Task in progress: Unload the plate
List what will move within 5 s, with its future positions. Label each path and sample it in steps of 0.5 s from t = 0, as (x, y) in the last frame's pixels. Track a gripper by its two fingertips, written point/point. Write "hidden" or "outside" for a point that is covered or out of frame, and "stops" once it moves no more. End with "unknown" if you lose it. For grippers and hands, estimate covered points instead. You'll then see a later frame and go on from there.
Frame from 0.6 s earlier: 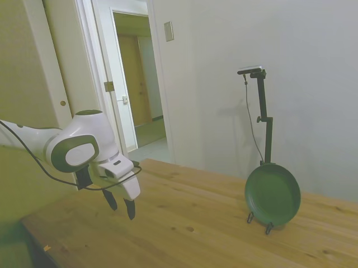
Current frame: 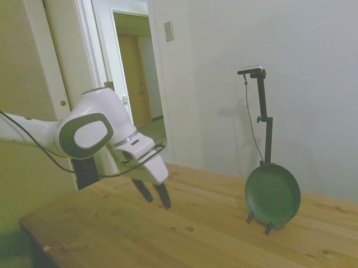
gripper: (163, 210)/(147, 203) (223, 180)/(203, 176) (260, 172)/(237, 169) (298, 167)/(273, 165) (289, 165)/(262, 165) (312, 169)/(281, 172) (318, 167)/(289, 172) (314, 166)/(286, 173) (313, 164)/(287, 175) (313, 161)/(288, 174) (313, 160)/(293, 177)

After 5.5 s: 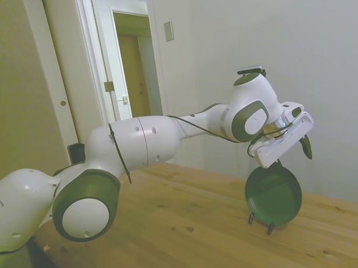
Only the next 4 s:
green plate: (274, 195) (274, 195) (275, 195) (275, 195) (267, 180) (256, 162) (229, 156) (215, 179) (218, 203)
gripper: (309, 158)/(290, 174) (305, 160)/(289, 174) (295, 167)/(289, 173) (292, 172)/(291, 172) (294, 166)/(294, 166) (283, 141)/(283, 141) (248, 139)/(248, 139) (236, 169)/(236, 169) (243, 193)/(243, 193)

